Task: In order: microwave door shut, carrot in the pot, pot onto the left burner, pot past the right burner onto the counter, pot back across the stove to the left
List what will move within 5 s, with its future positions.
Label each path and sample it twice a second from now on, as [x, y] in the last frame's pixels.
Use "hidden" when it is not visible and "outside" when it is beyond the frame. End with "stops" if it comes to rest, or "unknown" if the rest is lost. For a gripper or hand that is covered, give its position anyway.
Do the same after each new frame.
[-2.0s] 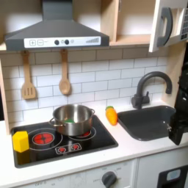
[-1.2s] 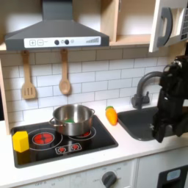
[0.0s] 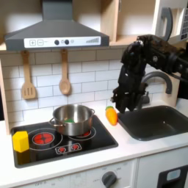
gripper: [127, 109] [115, 91] [103, 79] [90, 68] [80, 59] [76, 54] [72, 51] [72, 42] [69, 44] [66, 45] [65, 51]

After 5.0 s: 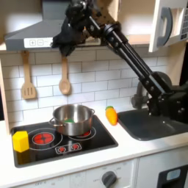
gripper: [65, 51] [67, 52] [80, 52] [86, 65] [89, 79] [94, 85] [103, 93] [118, 99] [130, 101] [141, 104] [157, 104]

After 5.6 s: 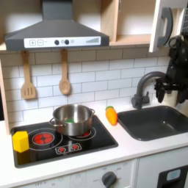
white microwave door: [170, 22] [170, 22] [168, 22] [164, 22] [160, 21] [156, 20] [154, 20] stops
gripper: [169, 99] [172, 91] [167, 87] [158, 84] [150, 79] [141, 76] [133, 72] [129, 70] [134, 73] [129, 83] [114, 91]

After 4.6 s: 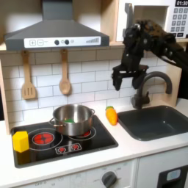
gripper: [126, 85] [112, 93] [112, 98] [113, 102] [112, 102] [113, 103] [113, 107] [113, 109] [113, 109] [114, 111] [113, 114]

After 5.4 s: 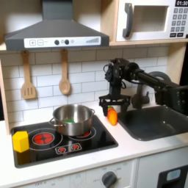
orange toy carrot: [112, 116] [112, 116] [112, 116] [112, 116] [112, 115] [112, 109] [106, 105] [98, 103] [90, 102] [84, 106] [80, 112]
gripper: [113, 114] [110, 117] [110, 118] [110, 118] [111, 118] [112, 110] [107, 103] [99, 103] [89, 103] [83, 107] [79, 110]

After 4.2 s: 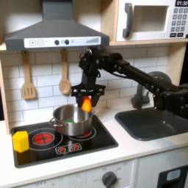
orange toy carrot: [86, 103] [82, 107] [78, 115] [77, 118] [77, 118] [77, 118] [78, 118] [77, 119] [76, 120] [73, 122] [70, 124]
steel pot: [73, 120] [73, 120] [73, 120] [73, 120] [73, 120] [73, 120] [73, 120] [71, 121] [70, 123] [67, 125] [63, 127]
small green toy: [69, 123] [69, 123] [69, 123] [69, 123] [69, 123] [69, 123] [69, 123] [68, 124] [66, 125] [63, 127] [59, 129]
gripper: [86, 104] [81, 109] [79, 110] [77, 110] [74, 116] [75, 118] [74, 117] [71, 119] [68, 120] [63, 122] [58, 125]

